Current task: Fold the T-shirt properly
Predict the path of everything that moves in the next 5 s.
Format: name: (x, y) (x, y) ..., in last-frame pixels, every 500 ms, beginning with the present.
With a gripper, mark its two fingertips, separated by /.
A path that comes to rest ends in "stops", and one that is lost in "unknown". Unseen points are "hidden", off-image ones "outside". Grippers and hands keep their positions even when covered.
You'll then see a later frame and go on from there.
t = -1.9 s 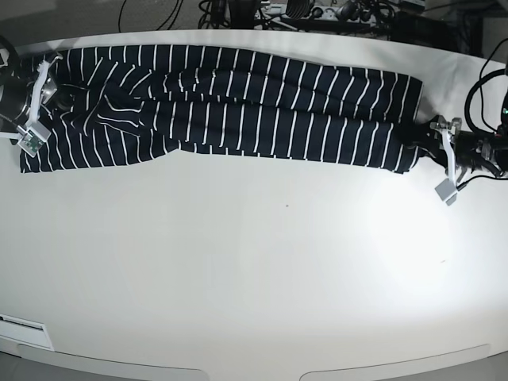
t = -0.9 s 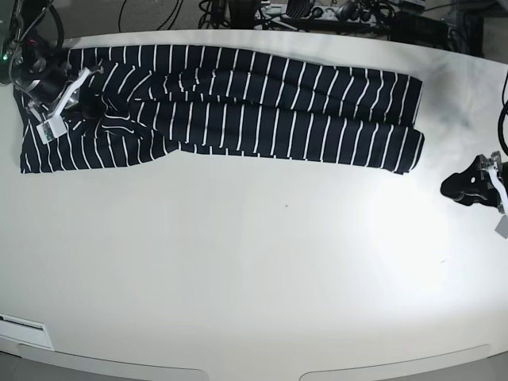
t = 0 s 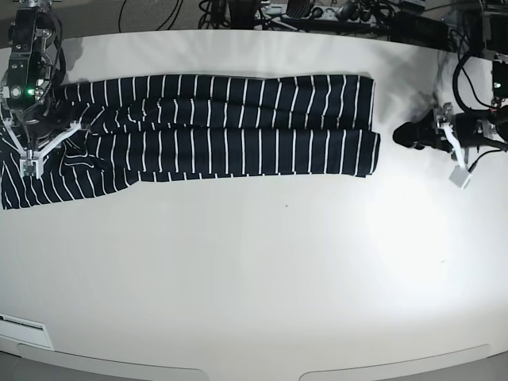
navy white-striped T-shirt: (178, 133) (178, 133) (178, 133) (178, 133) (180, 129) (186, 129) (192, 129) (193, 131) (173, 130) stops
robot's left gripper: (403, 147)/(393, 143) (374, 134)/(366, 131) (346, 141)/(338, 139) (334, 139)/(333, 138) (367, 154)/(367, 153) (390, 168)/(389, 167) (391, 146)/(379, 137) (402, 149)/(390, 147) (403, 108)/(394, 109) (367, 119)/(358, 119) (345, 130)/(335, 130)
robot's right gripper: (59, 157)/(53, 157) (70, 160)/(52, 160) (72, 160)/(54, 160) (72, 160)/(54, 160) (73, 160)/(55, 160) (85, 167)/(67, 168) (83, 181)/(81, 182) (82, 149)/(81, 149) (57, 153)/(56, 153) (64, 158)/(63, 158) (64, 158)/(63, 158)

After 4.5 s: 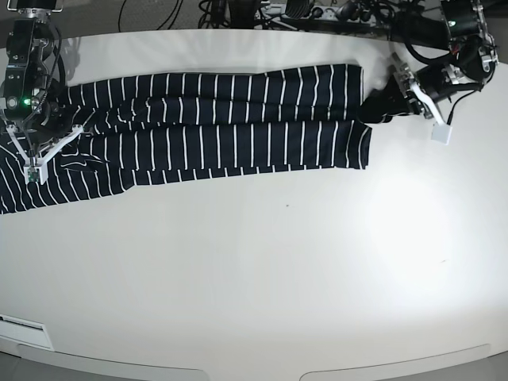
navy white-striped T-shirt: (173, 130) (173, 130) (173, 130) (173, 130) (182, 132) (190, 134) (201, 138) (213, 142) (202, 144) (183, 145) (177, 146)
robot's left gripper: (367, 119)/(358, 119) (345, 130)/(335, 130) (371, 130)/(359, 132) (358, 124)/(345, 127) (327, 126)/(313, 128) (337, 145)/(335, 145) (399, 165)/(397, 165) (389, 167)/(387, 167) (361, 169)/(360, 168) (285, 172)/(284, 170) (262, 182)/(260, 181)
robot's right gripper: (64, 158)/(63, 158) (64, 158)/(63, 158) (65, 158)/(64, 158) (66, 156)/(65, 156) (65, 156)/(64, 156) (77, 169)/(76, 169) (104, 191)/(101, 192) (119, 163)/(118, 163) (126, 165)/(125, 165) stops

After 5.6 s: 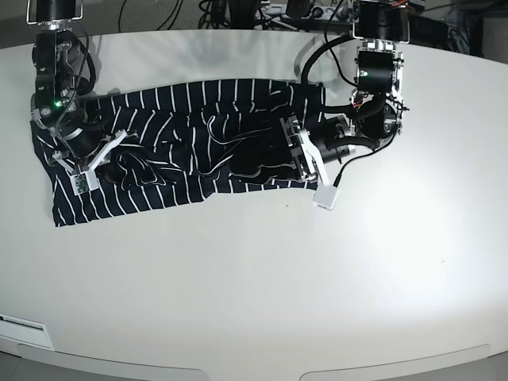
navy white-striped T-shirt: (174, 144) (174, 144) (174, 144) (174, 144) (174, 144) (174, 144) (175, 143) (182, 146) (192, 153) (212, 155) (218, 153)
robot's left gripper: (241, 181)/(231, 171) (290, 190)/(290, 190) (305, 165)/(296, 152) (286, 141)/(276, 124) (269, 137)/(269, 136) (219, 104)/(218, 103) (221, 145)/(218, 132) (249, 133)/(249, 133) (274, 141)/(274, 141) (303, 143)/(303, 143) (308, 140)/(308, 140)
robot's right gripper: (129, 164)/(128, 164) (129, 164)/(128, 164) (129, 163)/(128, 164) (129, 163)/(128, 164) (129, 164)/(128, 164) (129, 164)/(128, 164) (129, 164)/(128, 164) (129, 164)/(128, 165) (139, 190)/(119, 198) (87, 201)/(68, 204) (93, 172)/(81, 170)

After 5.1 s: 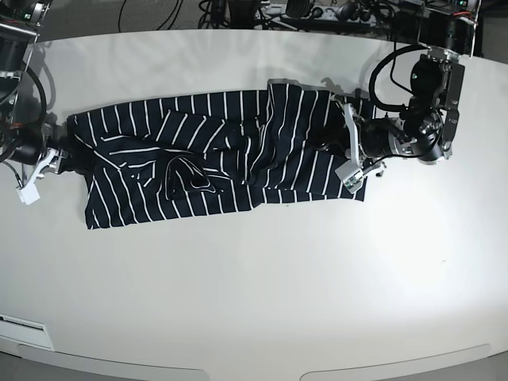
navy white-striped T-shirt: (219, 153) (219, 153) (217, 150) (161, 167) (159, 187) (198, 171) (203, 163) (209, 155) (214, 147) (215, 150) (220, 162)
robot's left gripper: (308, 140)/(308, 139) (307, 138)/(307, 138) (323, 178)/(310, 161) (353, 177)/(339, 163) (335, 160)/(321, 147) (321, 152)/(307, 138) (321, 152)/(307, 138) (322, 154)/(308, 140) (297, 150)/(297, 150) (212, 85)/(212, 85) (268, 142)/(268, 142)
robot's right gripper: (98, 167)/(87, 166) (114, 165)/(104, 167) (105, 167)/(103, 167) (49, 212)/(46, 213) (87, 246)/(83, 248) (174, 179)/(172, 183) (205, 167)/(203, 171) (264, 105)/(257, 136) (221, 232)/(220, 233) (216, 247)/(215, 248) (166, 187)/(165, 188)

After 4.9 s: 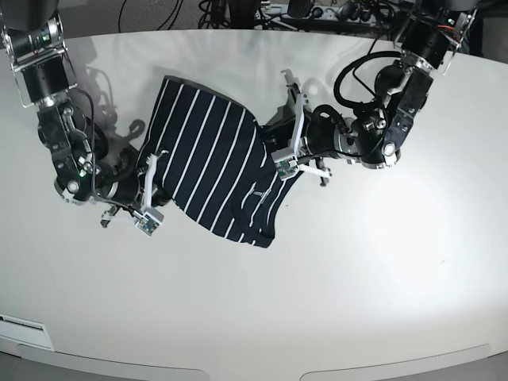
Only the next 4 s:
navy white-striped T-shirt: (218, 161) (227, 164) (227, 170) stops
robot's left gripper: (259, 131)/(259, 131) (272, 188)/(272, 188) (272, 214)/(271, 213) (289, 246)/(289, 245) (309, 134)/(309, 134) (319, 21)/(319, 20) outside outside (307, 6)/(307, 6)
robot's right gripper: (176, 197)/(176, 198) (180, 149)/(179, 150) (176, 157)/(175, 158) (138, 196)/(137, 197) (106, 120)/(105, 121) (105, 41)/(104, 42) outside outside outside

